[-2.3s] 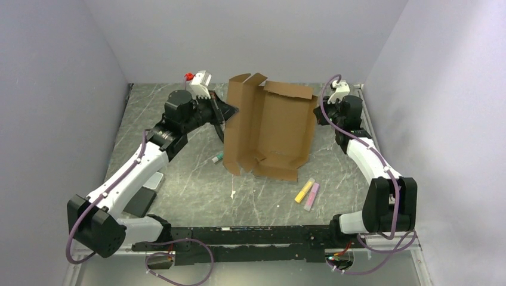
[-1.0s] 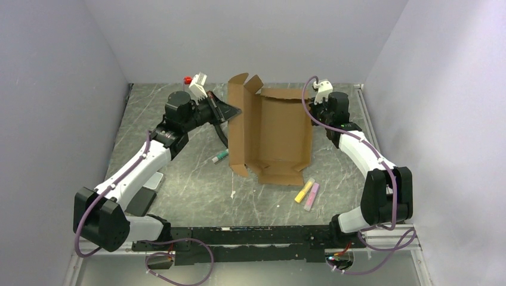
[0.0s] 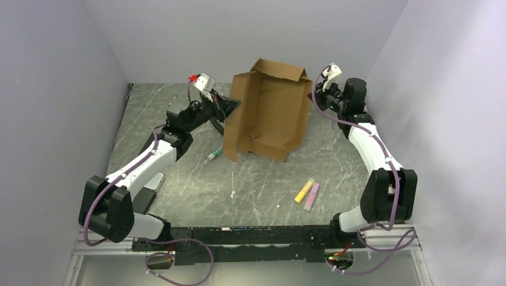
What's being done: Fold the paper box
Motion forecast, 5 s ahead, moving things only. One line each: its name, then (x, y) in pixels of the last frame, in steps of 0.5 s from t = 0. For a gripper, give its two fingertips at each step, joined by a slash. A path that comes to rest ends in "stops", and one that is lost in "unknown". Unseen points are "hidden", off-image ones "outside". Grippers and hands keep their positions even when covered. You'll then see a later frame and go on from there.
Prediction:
brown cardboard box: (267, 111) (267, 116) (266, 118) (268, 119) (269, 119) (270, 120) (270, 122) (269, 123) stops
green and white glue stick: (215, 153) (212, 149) hidden hidden hidden hidden hidden (189, 123) (186, 119) stops
robot's left gripper: (240, 102)/(240, 102) (236, 119)/(236, 119) (235, 123)/(235, 123) (234, 126)/(234, 126) (234, 127)/(234, 127) (235, 128)/(235, 128) (237, 131)/(237, 131) stops
robot's right gripper: (308, 95)/(309, 94) (306, 106)/(308, 104) (302, 125)/(310, 116) (315, 132)/(325, 117) (304, 91)/(316, 73) (288, 97)/(300, 85) (284, 102)/(295, 91) (282, 103)/(292, 93) (284, 103)/(295, 93) (290, 102)/(301, 89) (291, 103)/(302, 91)

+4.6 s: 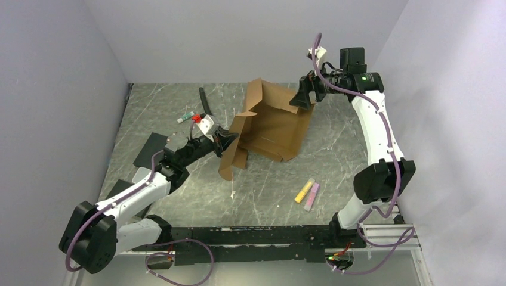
brown cardboard box: (267, 125) (267, 125) (268, 125) (268, 125) (268, 125) (269, 125) (269, 125) (270, 126) (271, 124) (273, 122) (277, 117)
robot's left gripper: (239, 134)/(239, 134) (239, 134)/(239, 134) (240, 134)/(240, 134) (241, 134)/(241, 134) (241, 133)/(241, 133) (242, 132)/(242, 132) (244, 132)/(244, 132) (244, 132)/(244, 132) (247, 130)/(247, 130) (252, 127)/(252, 127) (255, 125)/(255, 125)
robot's right gripper: (290, 102)/(302, 89) (300, 104)/(312, 93) (305, 136)/(317, 124) (291, 135)/(301, 121) (306, 127)/(319, 114) (314, 119)/(315, 119) (315, 114)/(324, 112) (307, 116)/(314, 115) (307, 109)/(307, 109) (307, 110)/(307, 110) (314, 106)/(314, 106)

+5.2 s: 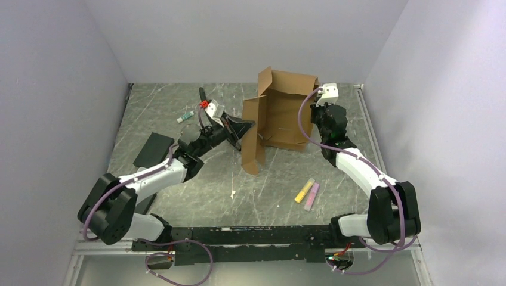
robot's left gripper: (254, 121)/(254, 121) (253, 119)/(253, 119) (248, 132)/(248, 132) (247, 135)/(247, 135) stops
robot's right gripper: (315, 102)/(315, 102) (312, 105)/(313, 105) (306, 112)/(307, 112) (301, 118)/(304, 116) (298, 124)/(307, 118) (300, 146)/(311, 124) (294, 106)/(306, 85) (280, 106)/(291, 88) (285, 99)/(291, 90) (283, 102)/(293, 86) (283, 100)/(293, 83)

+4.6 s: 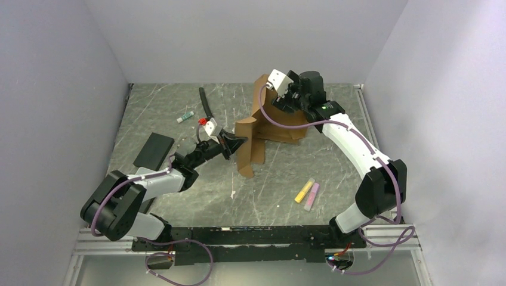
brown cardboard box: (272, 119) (273, 117) (273, 116) (274, 115) (274, 113) (274, 112) (280, 106) (286, 118) (291, 137) (295, 152) (294, 157)
robot's left gripper: (247, 138)/(247, 138) (248, 138)/(248, 138) (247, 138)/(247, 138) (246, 137)/(246, 137) (246, 136)/(246, 136) (246, 136)/(246, 136) (245, 134)/(245, 134) (226, 161)/(236, 164) (210, 149)/(230, 155) (230, 134)/(246, 146) (240, 136)/(254, 148)
robot's right gripper: (283, 102)/(293, 85) (284, 97)/(291, 83) (281, 96)/(290, 81) (307, 95)/(327, 77) (312, 114)/(327, 107) (304, 87)/(315, 80) (310, 80)/(310, 80) (305, 64)/(305, 64) (284, 106)/(285, 105) (284, 113)/(284, 113) (281, 117)/(281, 117)

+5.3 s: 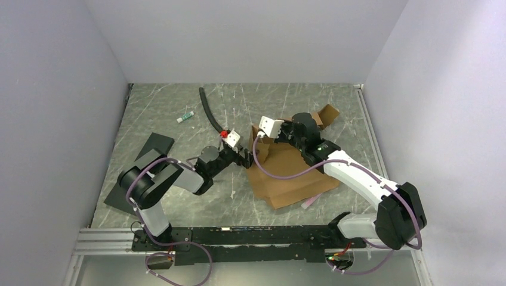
brown cardboard box: (294, 160) (292, 162) (290, 162) (289, 163) (283, 166) (276, 170) (274, 169) (273, 168) (269, 166) (263, 172) (260, 175)
robot's left gripper: (243, 138)/(259, 150) (240, 142)/(257, 154) (239, 144)/(256, 156) (237, 135)/(256, 145) (243, 132)/(253, 136) (244, 131)/(244, 131) (236, 137)/(247, 140) (236, 143)/(245, 146) (238, 141)/(238, 141) (227, 149)/(227, 149) (220, 160)/(220, 160)
robot's right gripper: (282, 123)/(282, 123) (277, 127)/(278, 124) (276, 136)/(279, 128) (273, 135)/(275, 132) (271, 134)/(272, 132) (265, 141)/(272, 125) (279, 140)/(288, 125) (279, 142)/(288, 127) (281, 143)/(290, 128) (308, 134)/(324, 119) (303, 143)/(316, 131)

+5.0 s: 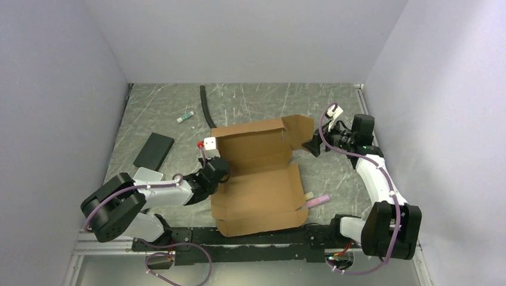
brown cardboard box: (260, 175) (259, 177) (259, 173) (260, 167) (261, 162) (260, 158) (259, 155) (258, 154) (258, 159) (258, 161) (258, 149)
robot's left gripper: (220, 160)/(220, 160) (219, 160)/(219, 160) (218, 159)/(218, 159) (221, 152)/(221, 152) (221, 145)/(221, 145) (221, 142)/(221, 142) (221, 136)/(221, 136) (221, 133)/(221, 133) (220, 140)/(220, 140) (219, 143)/(219, 143) (219, 132)/(219, 132)
robot's right gripper: (302, 143)/(315, 131) (300, 140)/(309, 130) (290, 140)/(290, 140) (292, 129)/(292, 129) (289, 122)/(289, 122) (288, 116)/(288, 116) (287, 118)/(287, 118) (287, 118)/(287, 118) (284, 136)/(287, 136) (287, 137)/(287, 137) (288, 113)/(288, 113)

